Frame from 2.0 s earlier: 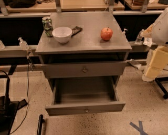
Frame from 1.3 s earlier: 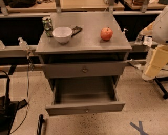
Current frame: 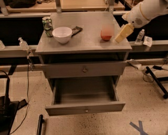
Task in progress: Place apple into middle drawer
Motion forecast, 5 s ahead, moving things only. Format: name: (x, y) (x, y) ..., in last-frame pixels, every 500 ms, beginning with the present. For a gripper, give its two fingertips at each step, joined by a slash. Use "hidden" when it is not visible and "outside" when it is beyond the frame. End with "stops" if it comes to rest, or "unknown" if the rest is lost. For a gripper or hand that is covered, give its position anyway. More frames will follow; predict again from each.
red apple: (107, 34) (107, 34) (107, 34) (107, 34) (107, 34) (107, 34) (107, 34) (105, 34) (104, 34) (98, 33) (98, 34)
robot gripper with yellow fingers: (115, 42)/(122, 17) (106, 37)/(118, 17) (104, 37)/(116, 17) (102, 36)/(114, 17) (101, 36)/(113, 17) (100, 39)/(112, 22) (100, 40)/(109, 28) (101, 38)/(106, 29) (100, 38)/(104, 30) (95, 37)/(100, 27) (95, 39)/(99, 27)

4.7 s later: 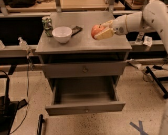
red apple: (98, 32) (98, 34) (95, 39) (91, 47) (89, 53) (90, 58) (96, 69) (102, 77) (103, 82) (103, 86) (102, 90)
robot gripper with yellow fingers: (96, 37)/(100, 26) (95, 40)/(99, 27) (93, 46)/(96, 31) (90, 55)/(90, 39) (89, 60)/(88, 44) (89, 65)/(89, 50) (95, 76)/(95, 62) (100, 84)/(101, 70) (101, 88)/(102, 75) (102, 92)/(102, 80) (102, 96)/(101, 84)

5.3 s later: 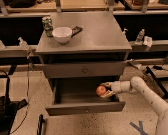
red apple: (101, 91) (99, 92) (99, 93) (98, 93) (98, 94) (97, 94) (96, 94) (96, 93) (96, 96) (90, 98) (83, 100)
robot gripper with yellow fingers: (101, 96)/(100, 85) (99, 97)/(98, 86) (98, 98)/(98, 87) (97, 98)/(97, 87) (97, 99)/(97, 88) (96, 99)/(96, 88) (95, 99)/(96, 88) (94, 98)/(96, 87) (96, 102)/(98, 83) (96, 102)/(98, 82) (95, 101)/(97, 80)

